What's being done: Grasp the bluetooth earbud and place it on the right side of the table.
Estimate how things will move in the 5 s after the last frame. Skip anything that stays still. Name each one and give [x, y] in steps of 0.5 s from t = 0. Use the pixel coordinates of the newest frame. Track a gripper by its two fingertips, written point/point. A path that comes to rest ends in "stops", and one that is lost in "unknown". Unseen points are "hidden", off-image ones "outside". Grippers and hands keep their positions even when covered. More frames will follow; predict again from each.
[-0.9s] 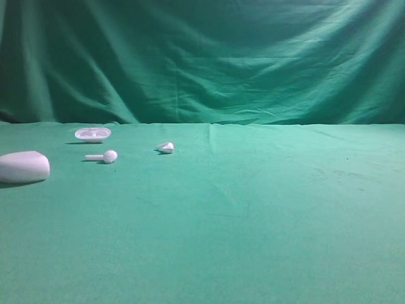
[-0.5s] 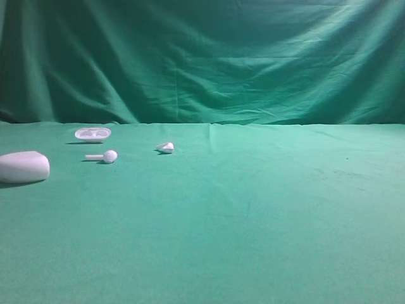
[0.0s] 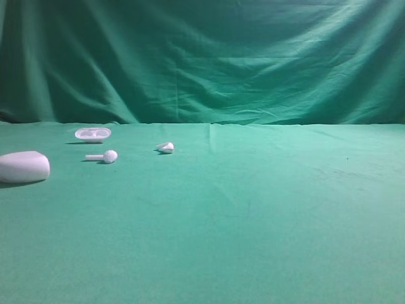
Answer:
white bluetooth earbud: [165, 148] [165, 148] [165, 148] [165, 148] [165, 148] [165, 148] [165, 148] [172, 119] [182, 80] [250, 79] [373, 111]
black robot gripper: outside outside outside outside [190, 89]/[201, 89] [154, 138]/[187, 131] [149, 153]/[189, 146] [161, 123]/[192, 118] [175, 81]/[197, 79] outside outside

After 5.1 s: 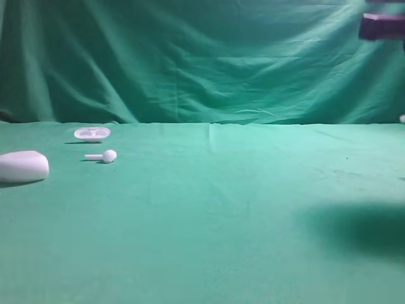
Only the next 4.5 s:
white bluetooth earbud: [403, 118] [395, 161] [395, 165] stops
black robot gripper: outside [399, 165]/[404, 163] [367, 155]/[404, 153] [401, 90]/[404, 89] outside outside outside outside outside outside

